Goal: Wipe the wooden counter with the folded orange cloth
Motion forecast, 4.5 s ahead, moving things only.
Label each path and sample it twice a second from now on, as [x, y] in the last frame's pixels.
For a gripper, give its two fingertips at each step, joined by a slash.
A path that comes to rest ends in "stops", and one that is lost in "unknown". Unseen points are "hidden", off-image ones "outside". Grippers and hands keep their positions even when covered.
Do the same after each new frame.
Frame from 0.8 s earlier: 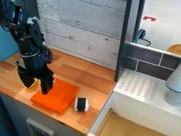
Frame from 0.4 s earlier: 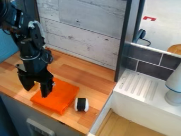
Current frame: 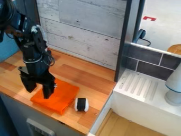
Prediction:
folded orange cloth: [55, 96] [55, 96] [55, 96] [63, 86] [72, 76] [74, 74] [71, 79] [61, 87] [54, 93] [47, 102]
black robot gripper: [30, 92]/[46, 98] [35, 92]/[51, 98] [41, 95]/[57, 101] [50, 85]/[65, 91] [61, 75]/[75, 80] [62, 74]/[76, 79] [58, 78]/[72, 83] [48, 87]/[63, 92] [40, 92]/[55, 99] [33, 90]/[48, 96]

